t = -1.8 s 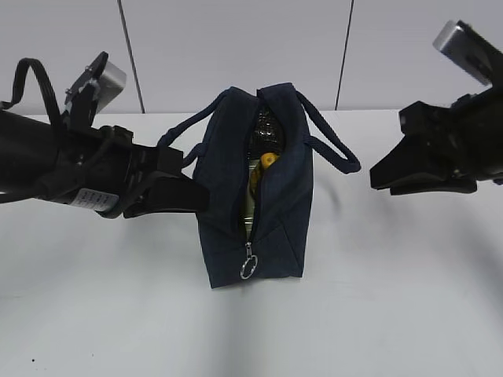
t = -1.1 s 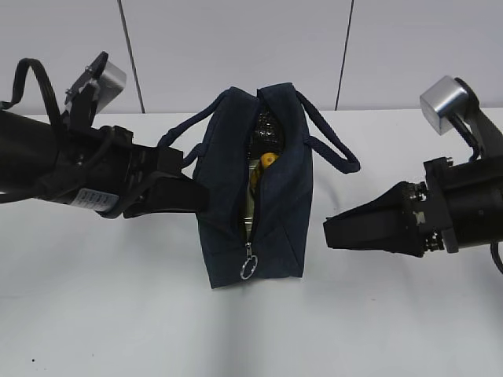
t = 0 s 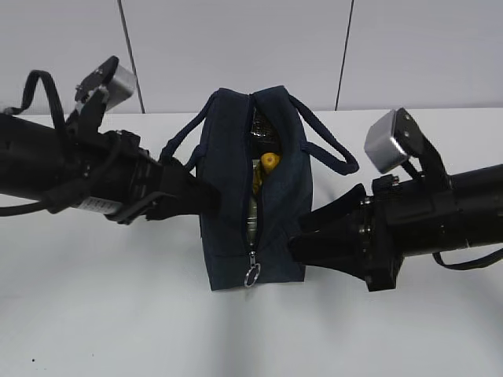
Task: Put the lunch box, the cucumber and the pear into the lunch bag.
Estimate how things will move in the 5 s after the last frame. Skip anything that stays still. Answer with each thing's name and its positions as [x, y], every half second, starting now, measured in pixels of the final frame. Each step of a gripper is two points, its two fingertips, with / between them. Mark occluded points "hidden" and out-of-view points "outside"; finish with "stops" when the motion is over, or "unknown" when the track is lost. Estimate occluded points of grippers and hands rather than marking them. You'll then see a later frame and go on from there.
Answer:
robot's left gripper: [202, 204]/[220, 203] [211, 207]/[228, 206] [214, 206]/[232, 205] [227, 193]/[227, 193] stops
robot's right gripper: [288, 253]/[296, 231] [280, 307]/[288, 282] [279, 311]/[286, 285] [273, 291]/[278, 262] [268, 313]/[271, 284] [263, 293]/[266, 265] [256, 299]/[259, 272] [248, 289]/[252, 262] [249, 283]/[251, 267] [250, 265]/[250, 265] [249, 271]/[249, 270]

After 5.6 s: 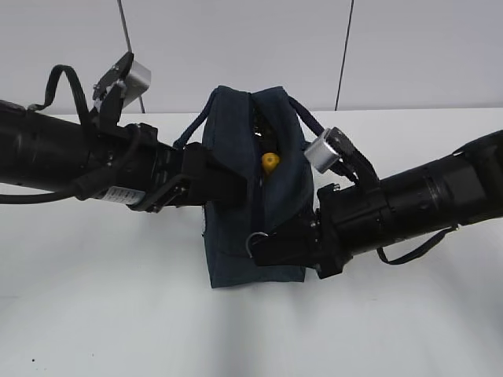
navy fabric lunch bag: [258, 186] [256, 185] [255, 185] [253, 187] [251, 189] [249, 191] [250, 189] [253, 191] [252, 194] stops
robot's left gripper: [217, 194]/[243, 188] [220, 197]/[245, 191] [217, 216]/[241, 218] [225, 237]/[234, 237] [226, 240]/[227, 240] [223, 245]/[223, 245] [221, 249]/[221, 249] [222, 253]/[223, 254] [194, 217]/[210, 215] [161, 150]/[179, 140] [193, 89]/[211, 75]
robot's right gripper: [251, 256]/[251, 256] [256, 224]/[256, 224] [253, 185]/[253, 185] [249, 165]/[249, 165] [251, 130]/[251, 130] [238, 84]/[239, 83] [247, 54]/[248, 54] [256, 71]/[257, 71] [252, 71]/[252, 71] [250, 72]/[250, 72] [248, 73]/[248, 73]

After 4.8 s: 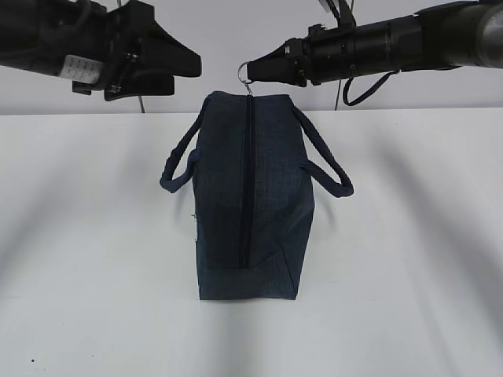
navy fabric lunch bag: [252, 196] [252, 196] [250, 197] [251, 195] [253, 190] [246, 179] [237, 174] [232, 179] stops
robot's left gripper: [180, 86]/[199, 71] [205, 97]/[222, 83] [225, 115]/[227, 114] [230, 109]/[231, 109] [243, 93]/[244, 92] [239, 83]/[240, 83] [226, 78]/[232, 76] [199, 77]/[216, 76] [135, 40]/[152, 44] outside/[15, 10] outside
robot's right gripper: [249, 73]/[249, 73] [247, 74]/[247, 74] [249, 75]/[249, 75] [264, 79]/[265, 79] [271, 101]/[271, 101] [277, 100]/[284, 101] [290, 75]/[310, 72] [314, 54]/[338, 46] [389, 67]/[421, 57] outside outside

